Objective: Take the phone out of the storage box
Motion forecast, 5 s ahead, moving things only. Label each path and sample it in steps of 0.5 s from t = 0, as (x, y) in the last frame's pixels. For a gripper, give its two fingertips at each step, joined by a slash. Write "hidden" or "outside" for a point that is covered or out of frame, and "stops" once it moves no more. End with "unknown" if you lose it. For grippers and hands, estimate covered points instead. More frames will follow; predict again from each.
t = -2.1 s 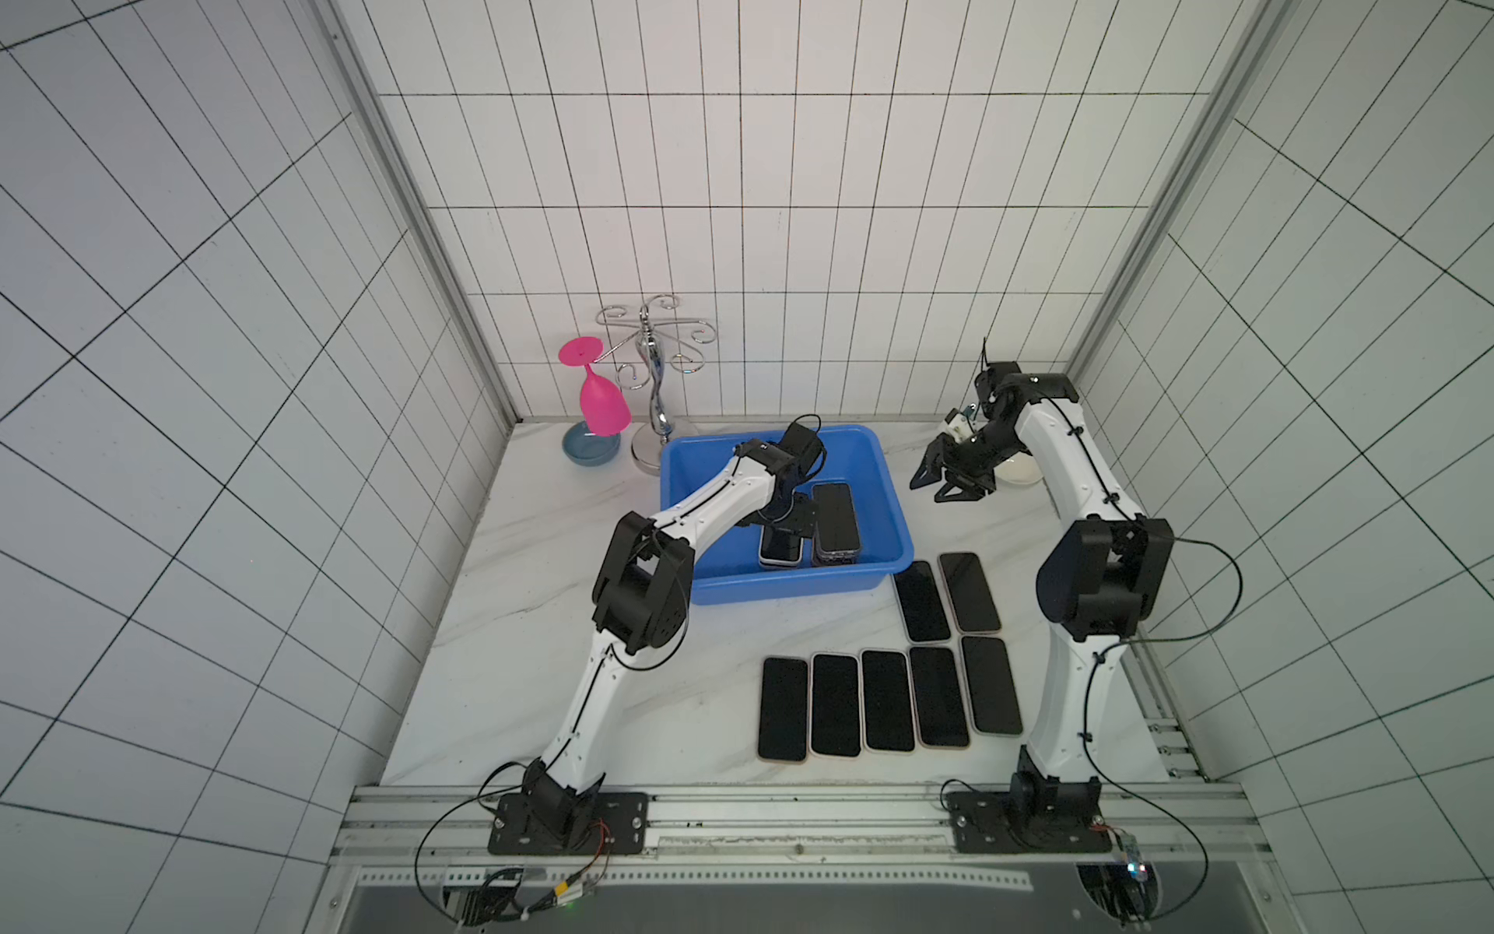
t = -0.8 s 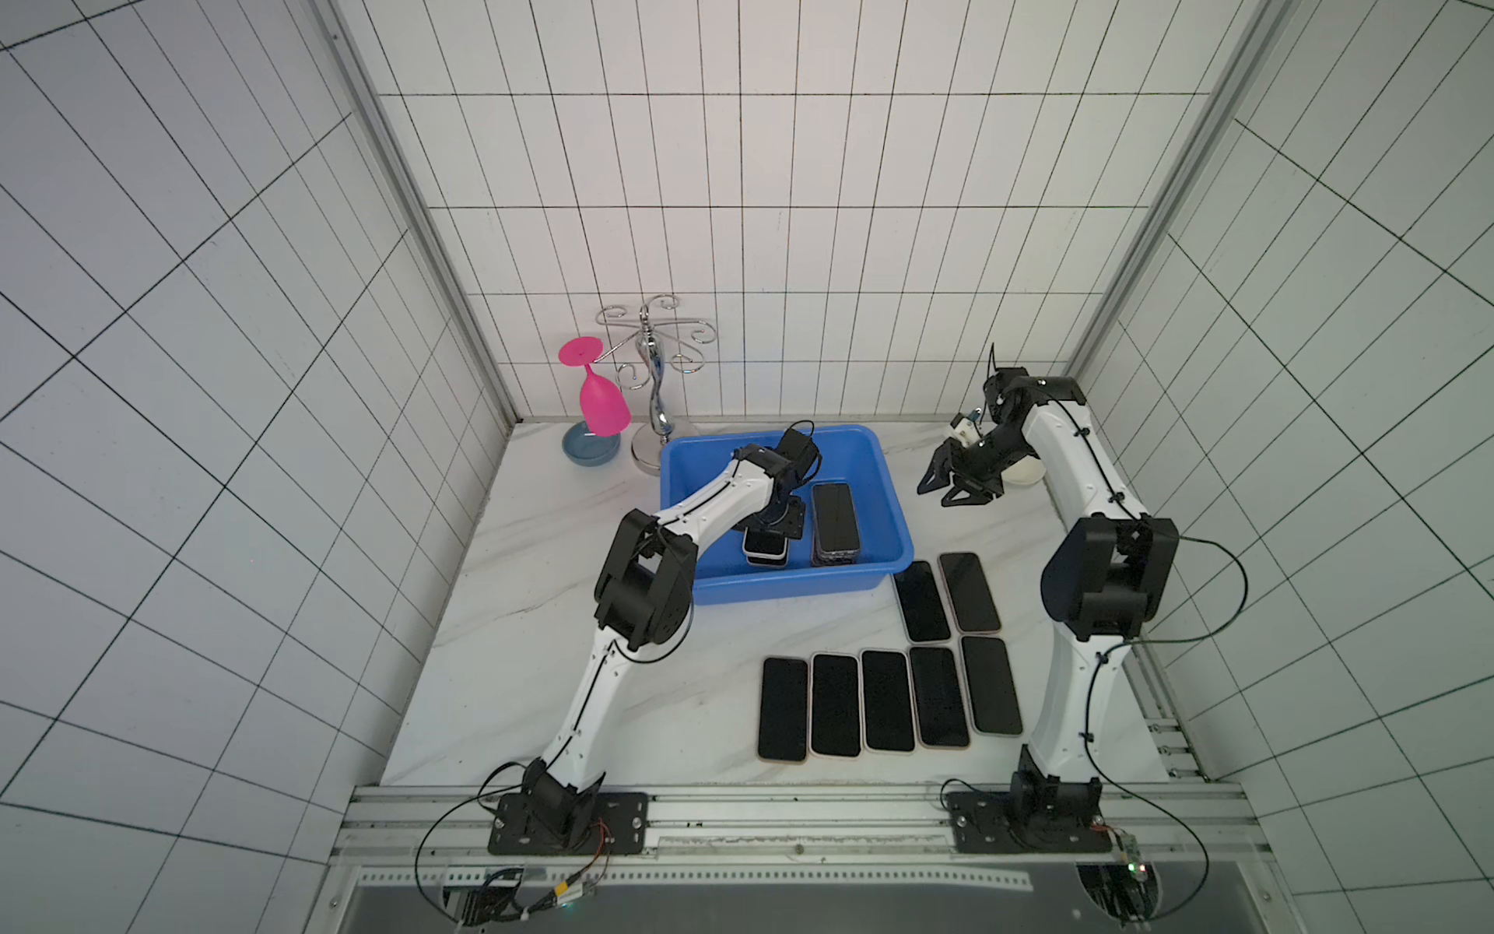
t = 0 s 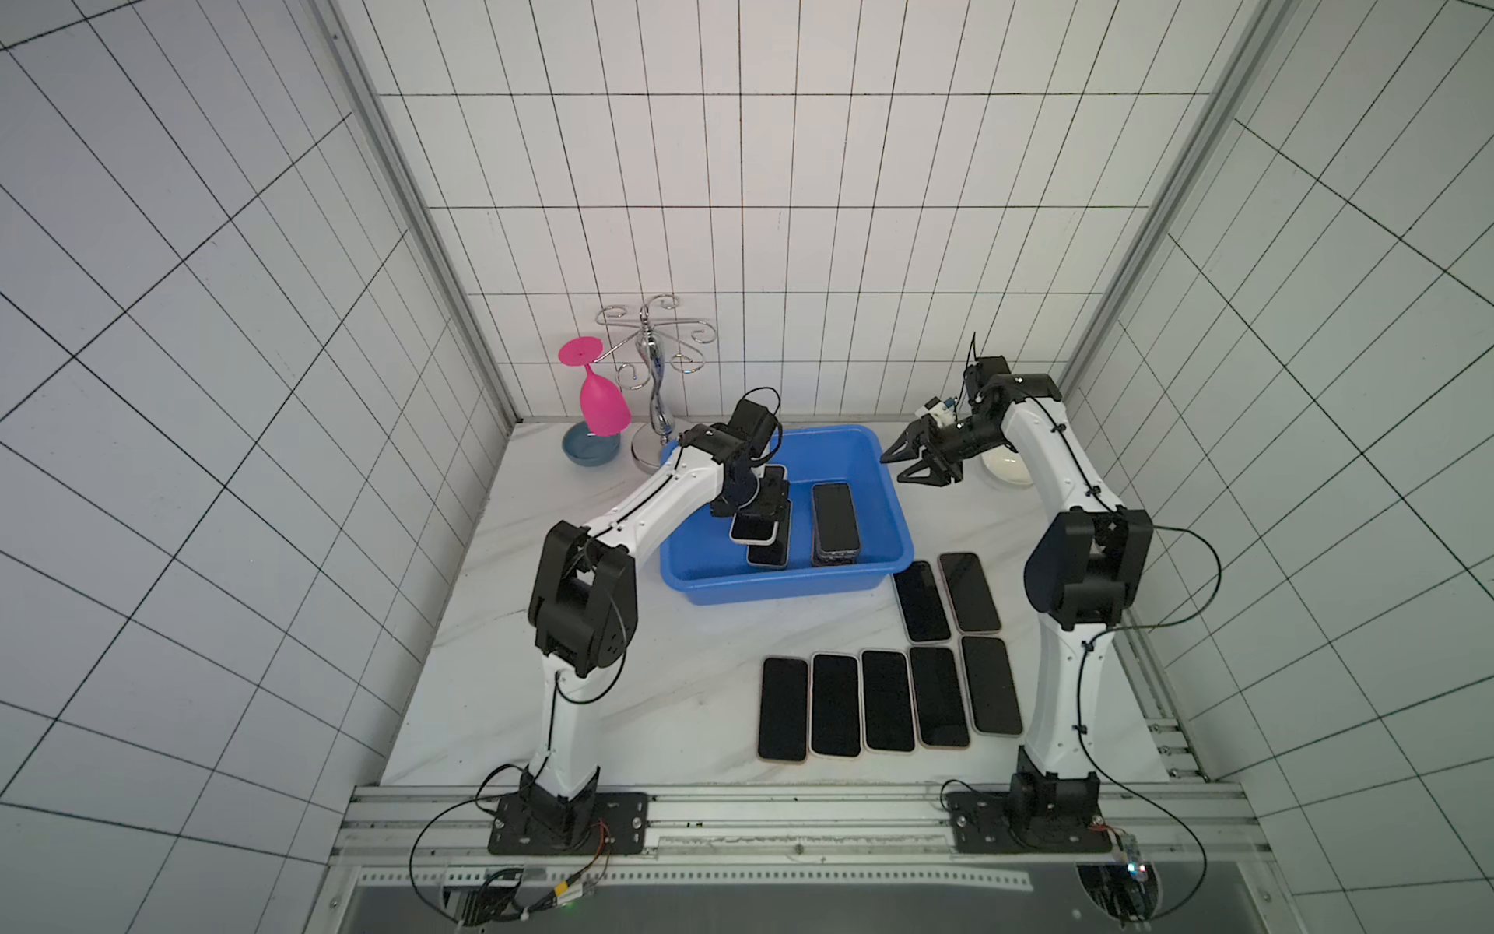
black phone with light rim: (756, 507) (765, 512) (771, 517) (871, 490) (935, 490) (923, 503) (915, 505) (923, 513) stops
robot's left gripper: (742, 511)/(784, 514) (755, 517)/(797, 520) (760, 519)/(802, 522) (771, 497)/(821, 493) (732, 460)/(784, 451) (726, 473)/(778, 464) (723, 481)/(774, 472) (726, 493)/(776, 484) (727, 497)/(777, 488) (722, 500)/(771, 491) (706, 517)/(754, 505)
robot's right gripper: (879, 460)/(896, 478) (794, 458)/(807, 477) (777, 497)/(785, 506) (828, 487)/(833, 490) (962, 474)/(969, 477) (920, 497)/(926, 499) (918, 501)/(924, 504) (928, 506)/(938, 514) (946, 490)/(968, 507) (902, 493)/(949, 516) (905, 502)/(955, 520)

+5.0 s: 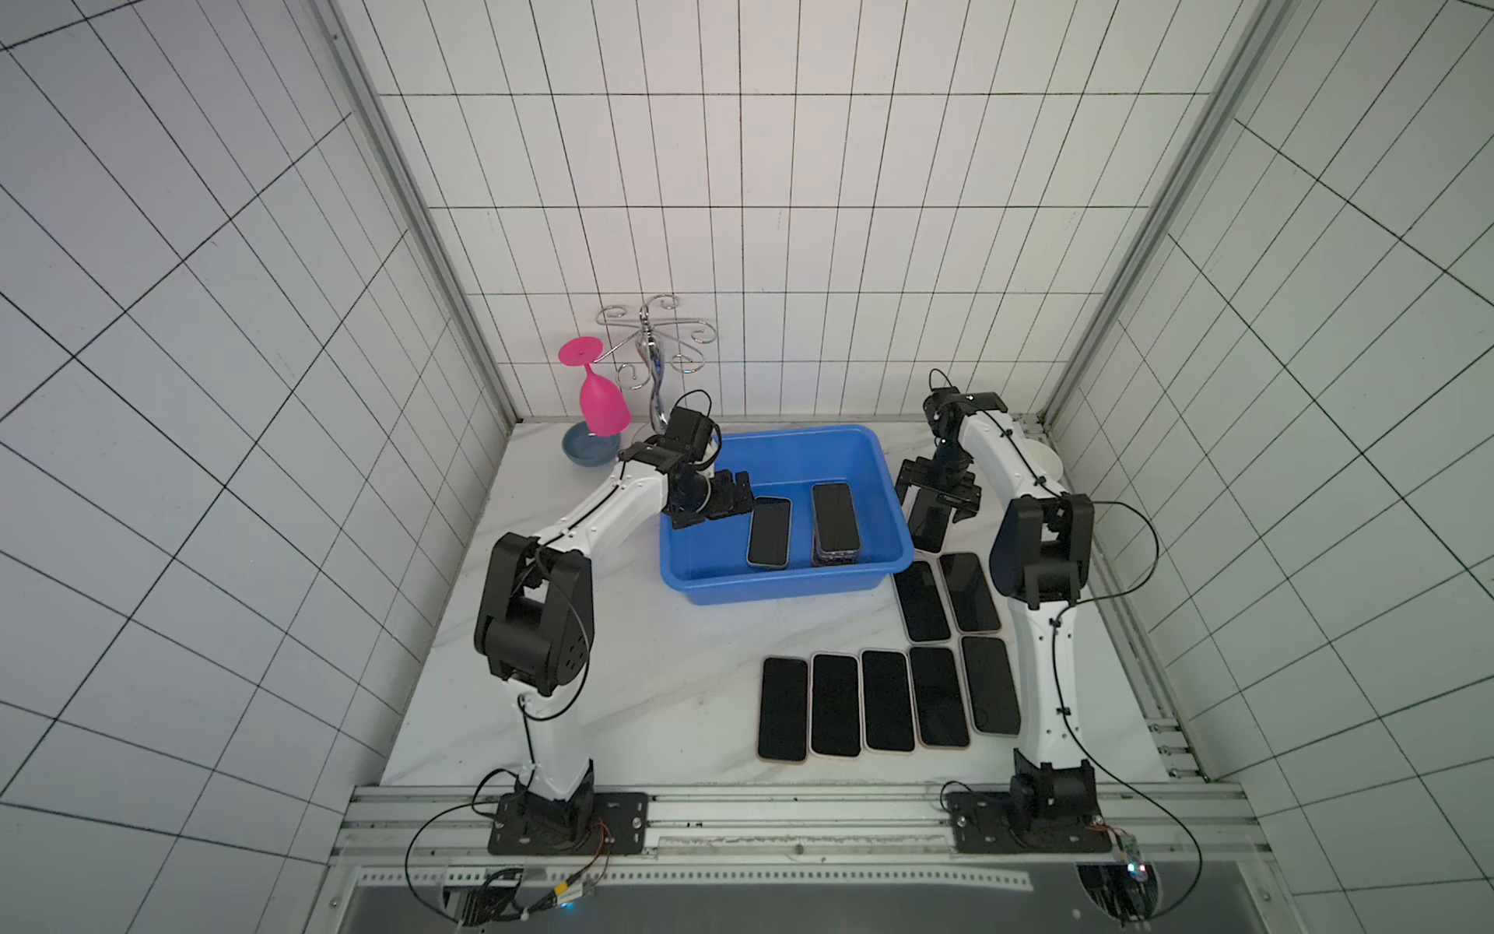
robot's left gripper: (706, 517)/(755, 505) (703, 517)/(752, 505) (700, 516)/(748, 504) (696, 518)/(745, 505) (696, 518)/(745, 505) (696, 518)/(745, 506) (696, 520)/(745, 508) (697, 521)/(746, 508) (696, 518)/(745, 504) (747, 517)/(798, 516) (742, 538)/(793, 541)
robot's right gripper: (905, 502)/(956, 520) (906, 504)/(956, 519) (906, 514)/(955, 524) (908, 512)/(951, 516) (909, 495)/(952, 493) (910, 502)/(956, 506) (917, 508)/(958, 511) (928, 516)/(971, 518) (925, 507)/(975, 513) (907, 446)/(960, 458) (892, 450)/(945, 461)

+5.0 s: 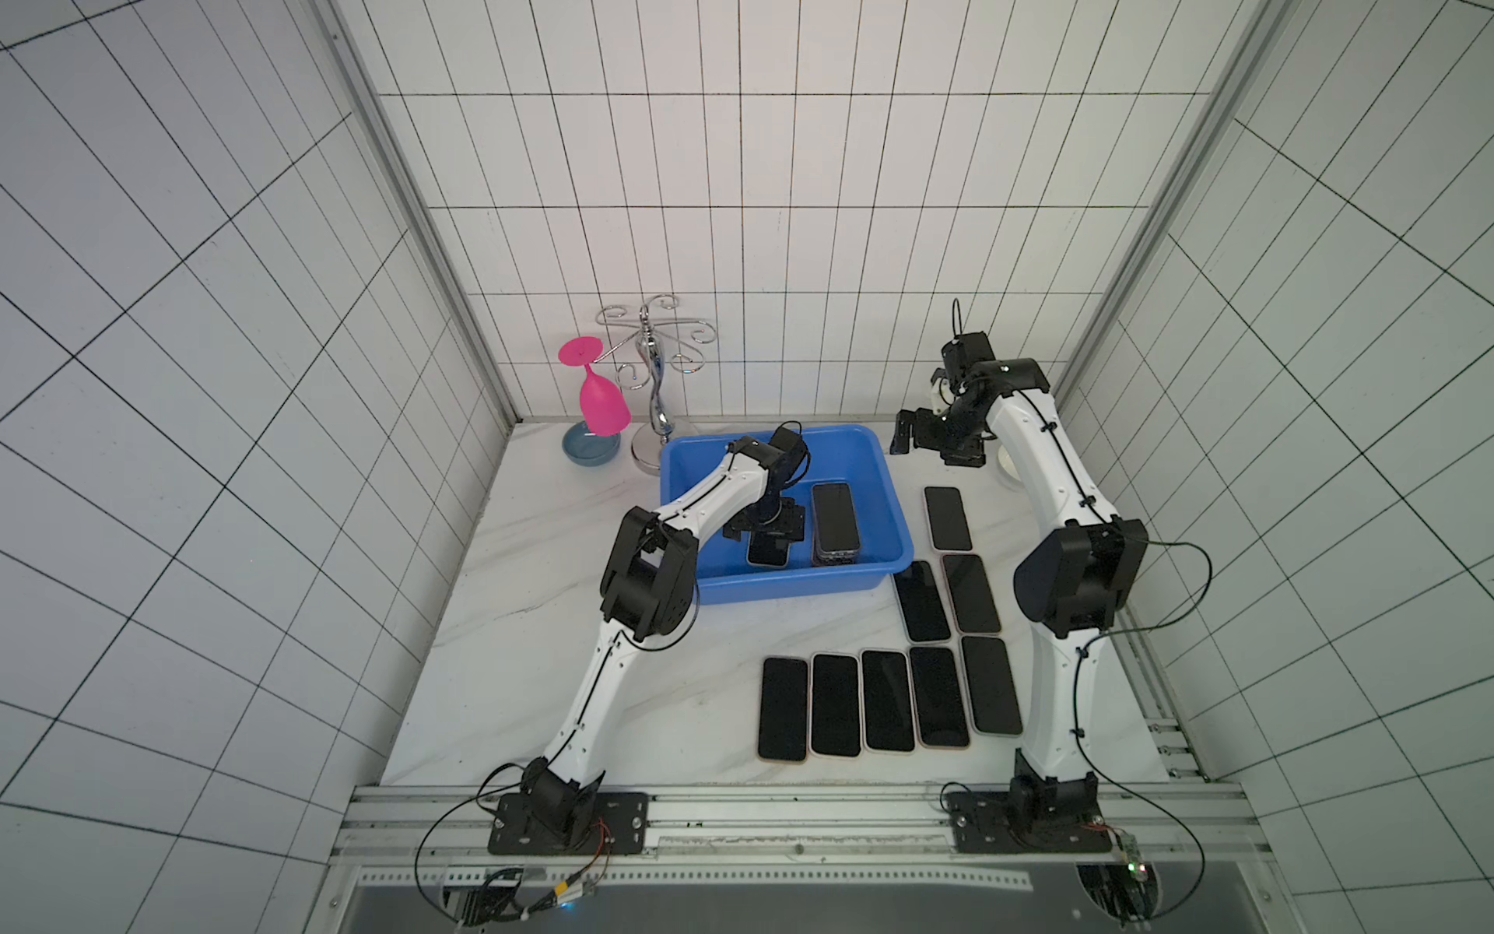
robot's left gripper: (742, 538)/(793, 541) (755, 532)/(790, 535) (733, 520)/(783, 524) (757, 513)/(807, 518) (759, 526)/(807, 532) (761, 525)/(799, 530) (731, 483)/(773, 485) (743, 504)/(786, 505) stops
robot's right gripper: (892, 450)/(945, 461) (879, 453)/(929, 465) (855, 441)/(895, 464) (854, 442)/(894, 464) (864, 445)/(904, 466) (864, 446)/(902, 469) (840, 421)/(867, 453) (770, 465)/(795, 494) (771, 479)/(796, 508) (816, 448)/(838, 481) (767, 491)/(786, 514)

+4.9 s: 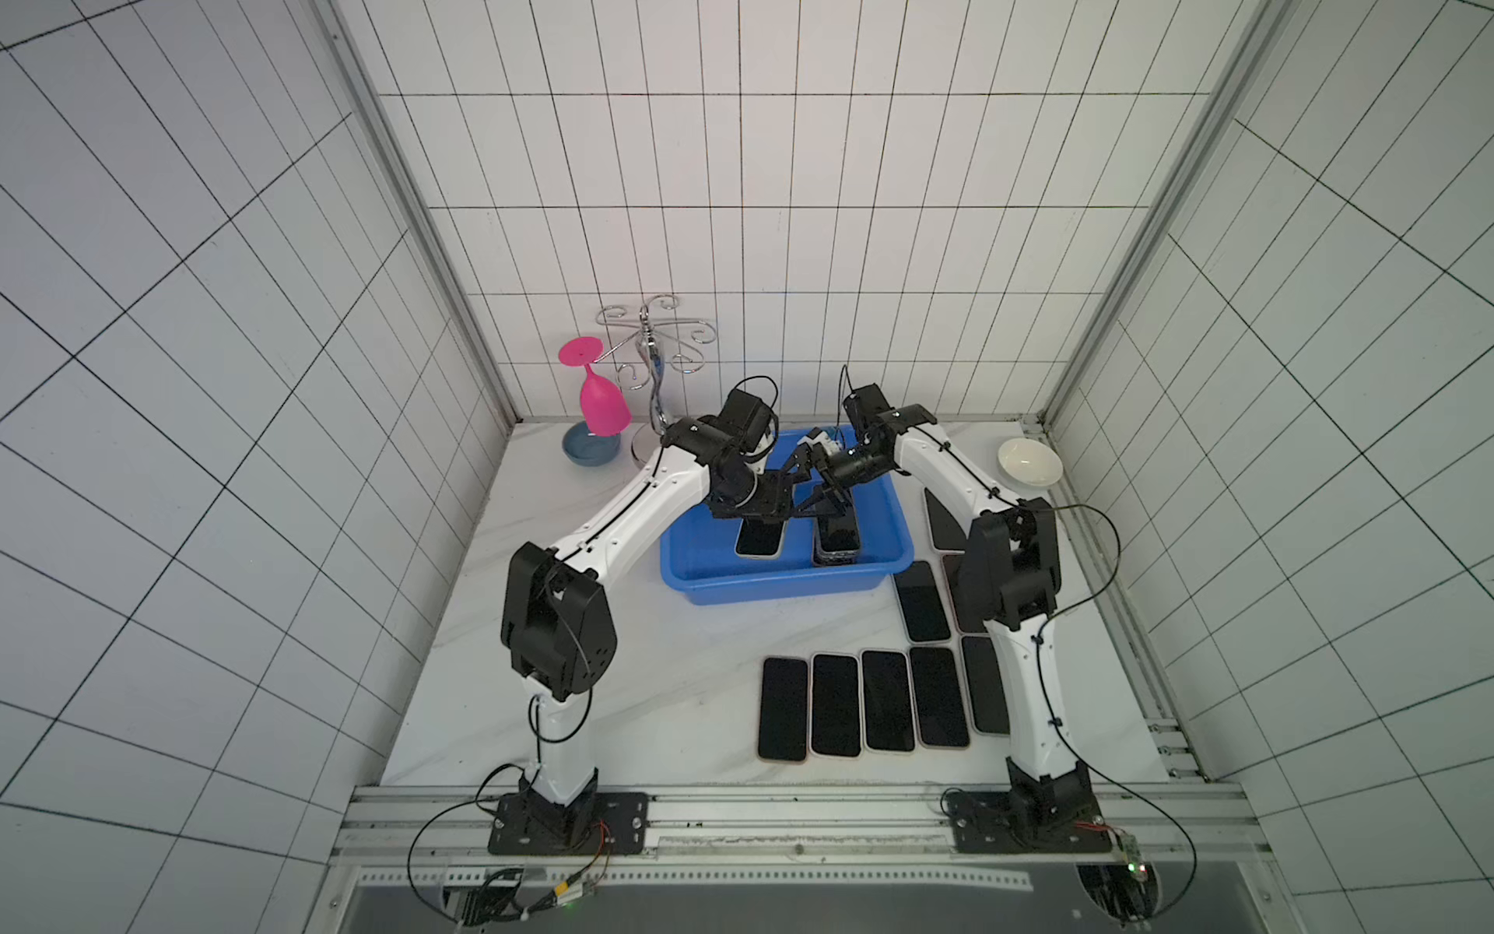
black phone with light rim: (763, 518) (793, 508) (794, 493) (789, 486) (744, 540) (705, 676) (726, 693) (729, 703) stops
robot's left gripper: (749, 512)/(792, 513) (744, 507)/(795, 500) (762, 488)/(775, 454) (785, 489)/(786, 483) (720, 526)/(721, 522) (696, 698)/(700, 695) (721, 704)/(725, 701) (715, 729)/(736, 712) (698, 710)/(739, 681) (666, 619)/(721, 596) (668, 584)/(725, 566)
robot's right gripper: (770, 484)/(793, 512) (780, 497)/(783, 502) (809, 461)/(811, 466) (788, 459)/(789, 465) (838, 426)/(844, 471) (804, 461)/(823, 501) (804, 475)/(824, 512) (802, 482)/(823, 519) (803, 492)/(829, 527) (815, 496)/(864, 505) (816, 520)/(866, 518)

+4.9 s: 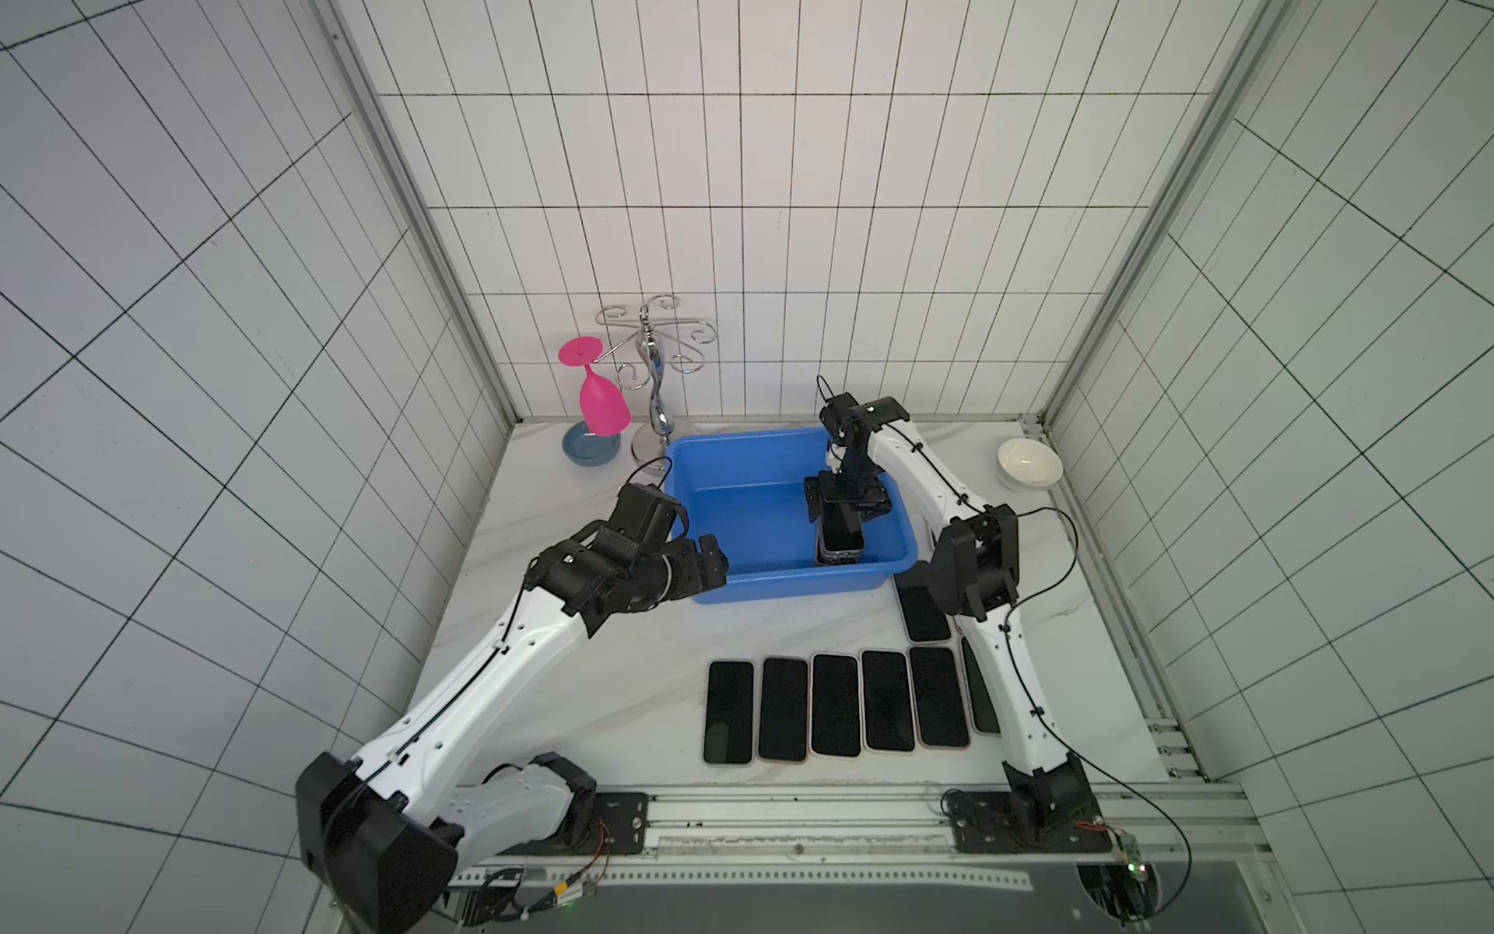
black phone: (840, 518) (843, 514) (843, 499) (838, 481) (827, 477) (821, 481) (802, 488) (715, 533) (658, 600) (676, 667) (678, 703)
robot's left gripper: (668, 582)/(725, 564) (665, 582)/(723, 564) (682, 572)/(737, 557) (752, 540)/(792, 523) (791, 523)/(822, 508) (804, 512)/(821, 505) (800, 514)/(804, 512) (657, 530)/(662, 528) (656, 627)/(661, 624) (665, 694)/(671, 691) (671, 724)/(685, 718)
robot's right gripper: (815, 518)/(865, 517) (824, 524)/(864, 520) (825, 514)/(864, 512) (823, 482)/(862, 490) (805, 480)/(840, 497) (802, 483)/(837, 501) (794, 476)/(834, 505) (819, 440)/(852, 476) (815, 440)/(847, 475) (816, 446)/(847, 480) (812, 454)/(844, 488)

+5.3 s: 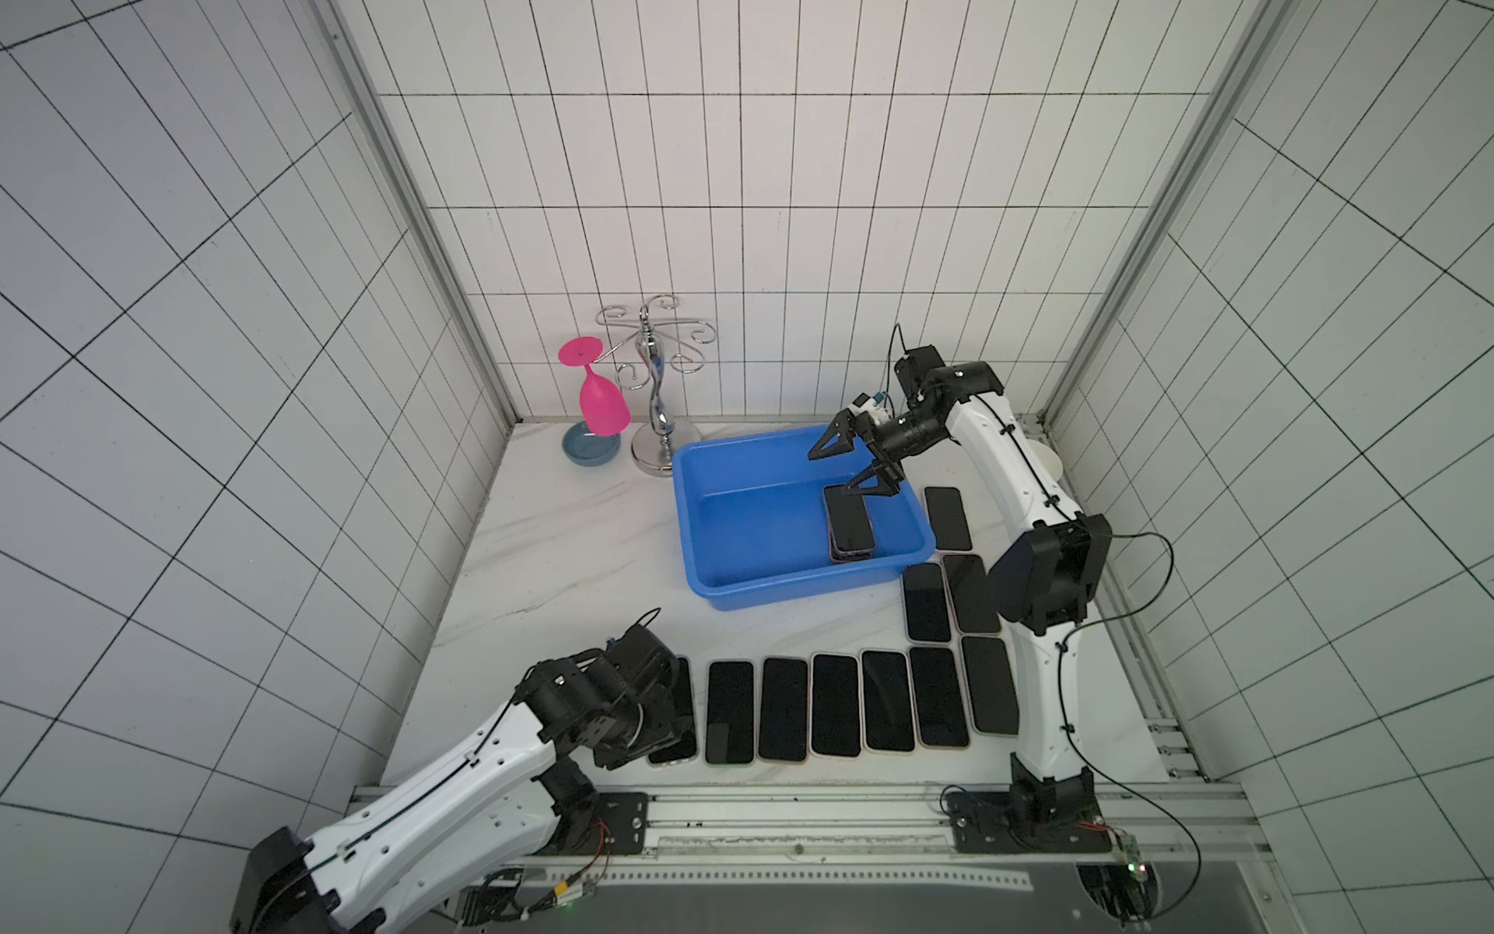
blue plastic storage box: (798, 514) (798, 514) (798, 514) (798, 514) (798, 514) (798, 514) (801, 512) (814, 504) (801, 495) (808, 483) (808, 483)
robot's left gripper: (643, 747)/(679, 731) (623, 683)/(625, 682) (639, 686)/(640, 686) (643, 687)/(644, 686) (660, 674)/(660, 673) (631, 674)/(638, 669) (651, 557)/(677, 539) (670, 533)/(694, 517) (657, 513)/(679, 497) (667, 504)/(690, 487) (655, 510)/(679, 492)
robot's right gripper: (809, 457)/(841, 491) (808, 458)/(840, 491) (805, 461)/(838, 494) (806, 465)/(841, 497) (815, 467)/(852, 497) (833, 467)/(872, 495) (884, 482)/(937, 495) (886, 502)/(928, 510) (878, 496)/(900, 505) (871, 474)/(912, 497) (1005, 519)/(1005, 519)

